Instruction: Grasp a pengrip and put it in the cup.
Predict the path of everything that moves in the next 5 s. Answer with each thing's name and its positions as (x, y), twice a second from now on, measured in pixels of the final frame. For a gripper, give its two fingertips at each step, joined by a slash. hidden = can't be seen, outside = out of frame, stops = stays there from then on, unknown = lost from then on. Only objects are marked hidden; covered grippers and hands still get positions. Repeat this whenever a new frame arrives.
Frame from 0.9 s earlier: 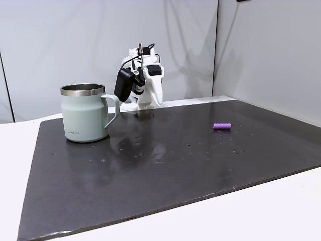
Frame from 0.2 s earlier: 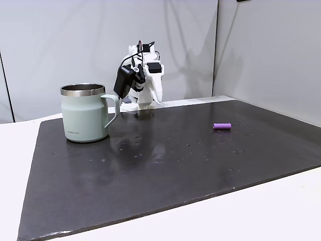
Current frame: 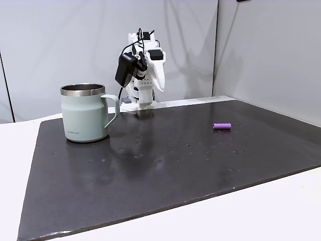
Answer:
purple pen grip: (222, 126) (222, 126) (222, 126) (222, 126) (222, 126) (222, 126) (221, 125) (203, 101) (159, 73) (116, 63) (87, 60)
white robot gripper: (163, 91)/(162, 90) (180, 68)/(178, 66) (200, 78)/(197, 77) (224, 98)/(219, 97) (225, 115)/(220, 111) (226, 132)/(221, 126) (223, 127)/(222, 126) (205, 103)/(204, 101) (161, 74)/(160, 72) (118, 64)/(117, 63) (88, 61)/(89, 60)

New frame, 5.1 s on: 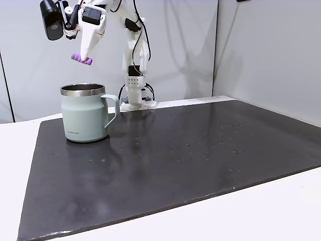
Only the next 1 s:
white robot gripper: (83, 60)/(84, 59) (78, 54)/(81, 67) (80, 47)/(83, 68)

